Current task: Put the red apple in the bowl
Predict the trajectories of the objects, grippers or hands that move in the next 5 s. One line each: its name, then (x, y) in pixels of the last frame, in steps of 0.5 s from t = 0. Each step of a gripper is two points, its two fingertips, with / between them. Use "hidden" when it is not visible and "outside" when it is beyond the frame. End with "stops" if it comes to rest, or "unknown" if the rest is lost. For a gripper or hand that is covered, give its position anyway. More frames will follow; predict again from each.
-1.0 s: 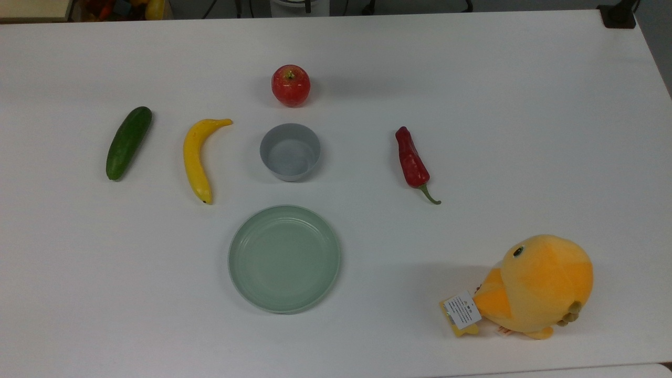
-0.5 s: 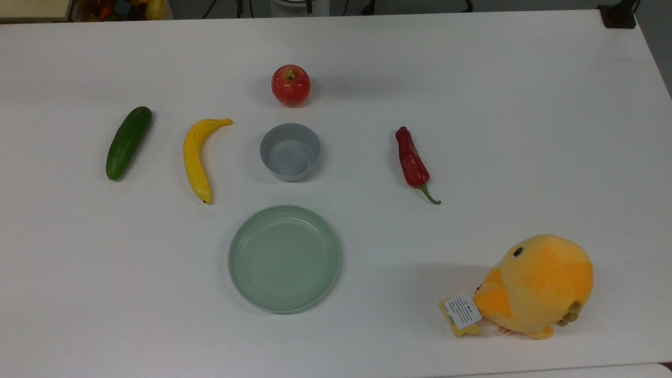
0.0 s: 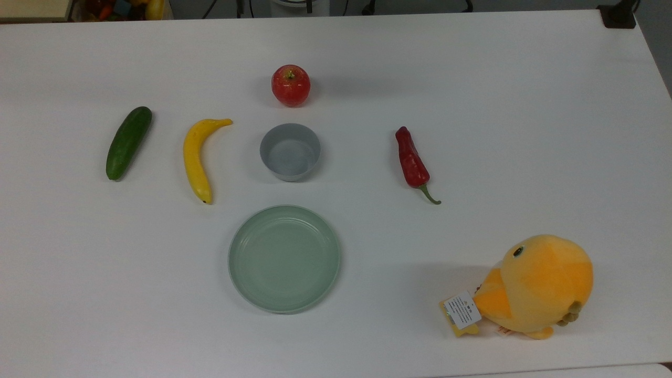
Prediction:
red apple: (291, 85) (291, 85) (291, 85) (291, 85) (291, 85) (291, 85) (291, 85) (290, 86) (289, 83) (285, 66) (279, 40)
black two-finger gripper: outside outside outside outside (267, 46)/(315, 38) (266, 77)/(312, 71) (266, 84)/(311, 79) (270, 85)/(309, 81) (269, 82)/(308, 78) (264, 66)/(307, 62) (253, 37)/(303, 33)

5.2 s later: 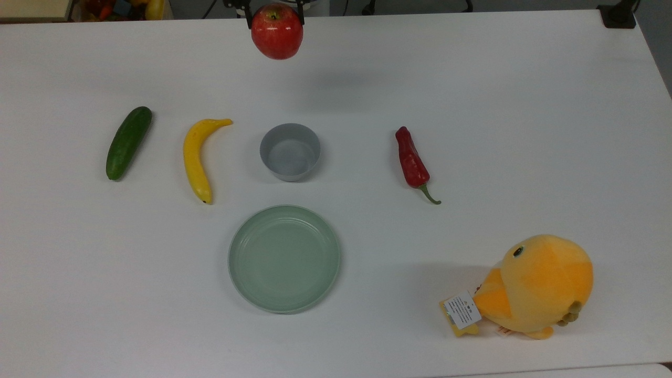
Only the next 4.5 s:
red apple: (277, 31) (279, 74) (281, 118) (286, 139) (291, 147) (295, 150) stops
black two-finger gripper: (250, 28)/(302, 24) (254, 73)/(303, 69) (258, 118)/(304, 114) (264, 138)/(308, 134) (270, 147)/(312, 142) (270, 150)/(316, 144) (264, 137)/(315, 133) (254, 107)/(308, 106) (231, 36)/(293, 44) outside

